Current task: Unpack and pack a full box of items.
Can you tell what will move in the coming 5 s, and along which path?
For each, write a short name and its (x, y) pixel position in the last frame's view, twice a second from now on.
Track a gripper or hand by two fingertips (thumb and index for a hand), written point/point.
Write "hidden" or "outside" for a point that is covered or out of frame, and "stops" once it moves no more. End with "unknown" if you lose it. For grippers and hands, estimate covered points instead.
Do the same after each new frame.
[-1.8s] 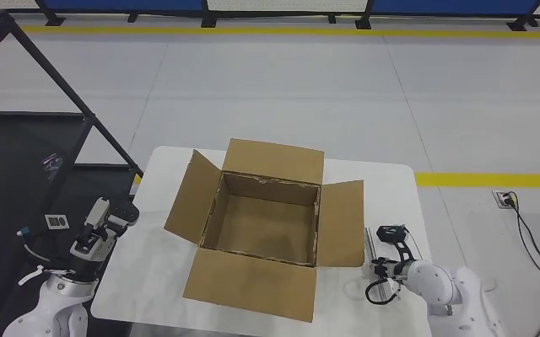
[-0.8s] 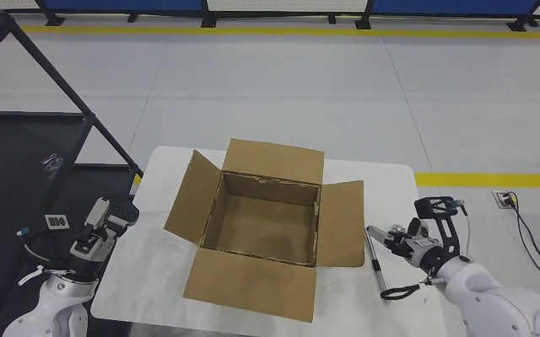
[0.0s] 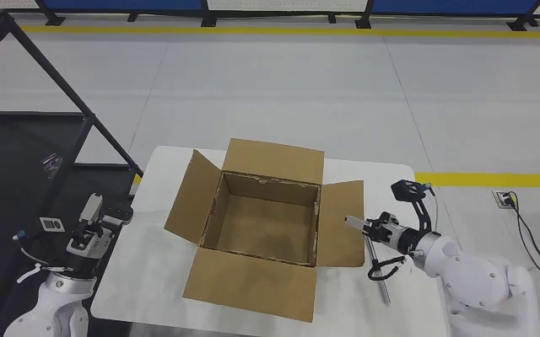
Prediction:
robot's right gripper: (344, 219)/(381, 221) (325, 204)/(363, 209) (313, 195)/(353, 198) (341, 211)/(389, 207) (366, 256)/(411, 250) (366, 267)/(413, 258) (364, 265)/(398, 257) (369, 265)/(388, 261) (369, 265)/(381, 263) (371, 266)/(378, 264) (373, 265)/(377, 265)

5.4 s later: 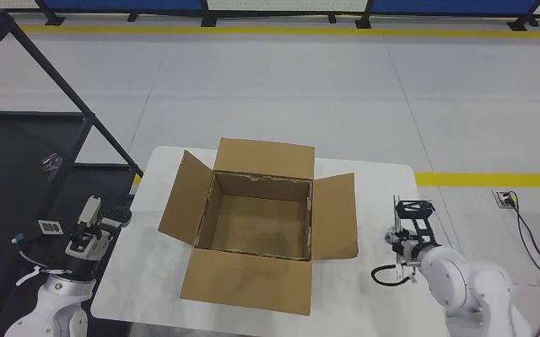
metal rod with black band: (397, 239) (354, 188) hidden hidden hidden hidden (256, 233) stops
round metal part: (397, 235) (397, 235) (397, 235) (397, 235) (397, 235) (397, 235) (397, 235) (397, 235) (397, 235) (396, 235) (400, 208)
robot's right gripper: (395, 238)/(399, 238) (348, 193)/(352, 193) (248, 207)/(251, 205) (259, 225)/(262, 222) (259, 233)/(269, 224) (243, 235)/(259, 218) (239, 224)/(260, 205) (367, 204)/(427, 199) (383, 230)/(429, 239) (380, 232)/(412, 238) (390, 208)/(409, 209)

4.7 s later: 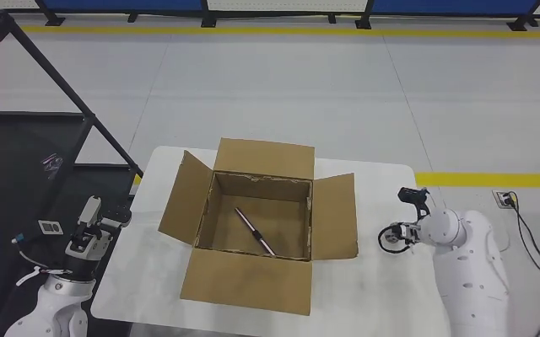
round metal part: (396, 234) (364, 206) (277, 211) hidden hidden hidden (267, 219) stops
robot's left gripper: (123, 208)/(93, 199) (123, 208)/(93, 199) (123, 208)/(93, 199) (123, 208)/(93, 199) (123, 208)/(93, 199) (137, 210)/(123, 198) (171, 213)/(169, 209) (210, 214)/(222, 214) (227, 216)/(245, 215) (223, 215)/(239, 207) (225, 215)/(241, 203)
robot's right gripper: (387, 231)/(403, 234) (373, 197)/(396, 194) (259, 216)/(275, 205) (256, 225)/(271, 217) (244, 228)/(279, 212) (232, 214)/(278, 197) (239, 219)/(287, 204) (323, 205)/(348, 204) (337, 207)/(352, 214) (284, 217)/(304, 209) (254, 218)/(284, 210)

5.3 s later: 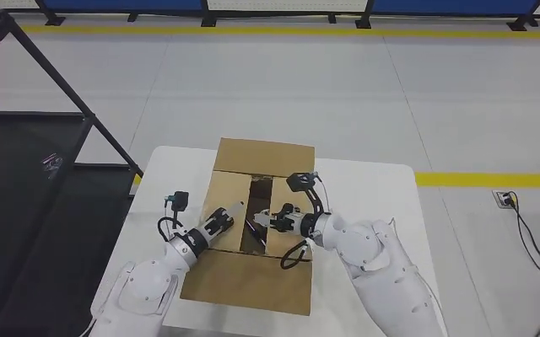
cardboard box: (256, 226) (256, 226) (256, 226) (256, 226) (256, 221) (258, 207) (259, 207) (258, 214) (257, 220) stops
robot's left gripper: (225, 216)/(241, 203) (208, 203)/(215, 190) (163, 244)/(161, 238) (188, 286)/(189, 286) (193, 277)/(176, 277) (191, 248)/(172, 244) (198, 228)/(189, 222) (209, 219)/(216, 215) (219, 214)/(229, 208) (220, 205)/(232, 198) (172, 193)/(171, 178)
robot's right gripper: (253, 218)/(286, 211) (254, 211)/(286, 203) (262, 200)/(293, 197) (296, 149)/(321, 165) (311, 135)/(329, 162) (306, 138)/(313, 166) (320, 130)/(312, 154) (316, 163)/(310, 180) (301, 169)/(300, 192) (287, 178)/(288, 205) (286, 187)/(291, 211)

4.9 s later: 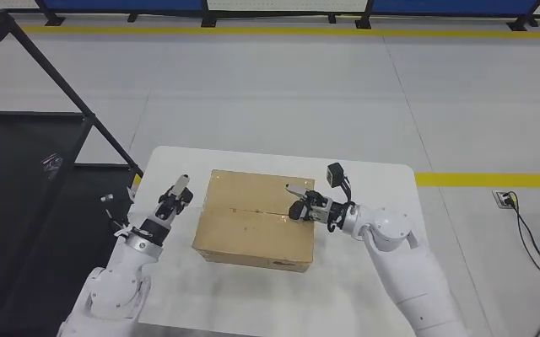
clear tape strip: (164, 217) (164, 217) (164, 217) (162, 210) (156, 200) (149, 189) (142, 179) (169, 179) (195, 178) (211, 178) (228, 180)
robot's left gripper: (184, 190)/(185, 177) (166, 196)/(165, 180) (175, 230)/(170, 204) (179, 213)/(169, 183) (158, 191)/(143, 168) (154, 181)/(146, 164) (178, 177)/(185, 165) (201, 177)/(225, 170) (219, 180)/(247, 178) (228, 183)/(259, 181) (235, 186)/(268, 186)
robot's right gripper: (288, 184)/(292, 210) (286, 188)/(291, 211) (286, 188)/(291, 211) (286, 188)/(291, 211) (286, 188)/(291, 211) (286, 188)/(291, 211) (286, 188)/(291, 211) (286, 188)/(291, 211) (292, 188)/(295, 210) (296, 190)/(298, 212) (303, 191)/(302, 211)

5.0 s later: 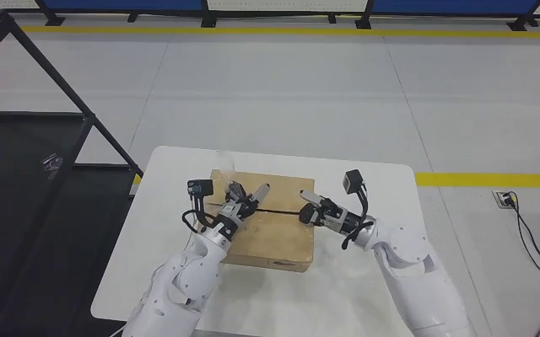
clear tape strip: (228, 180) (235, 181) (241, 182) (250, 183) (256, 185) (263, 190) (265, 199) (261, 207) stops
robot's left gripper: (235, 186)/(268, 186) (240, 185)/(273, 185) (247, 185)/(282, 190) (252, 176)/(287, 184) (255, 176)/(291, 187) (266, 178)/(304, 193) (272, 179)/(312, 196) (282, 178)/(324, 198) (285, 169)/(329, 194) (186, 147)/(199, 163) (114, 193)/(104, 192)
robot's right gripper: (303, 191)/(302, 211) (305, 190)/(303, 211) (308, 189)/(305, 210) (310, 188)/(307, 210) (310, 188)/(306, 210) (316, 187)/(310, 208) (359, 194)/(338, 209) (363, 199)/(342, 214) (363, 199)/(342, 215) (358, 195)/(339, 211) (351, 198)/(336, 212)

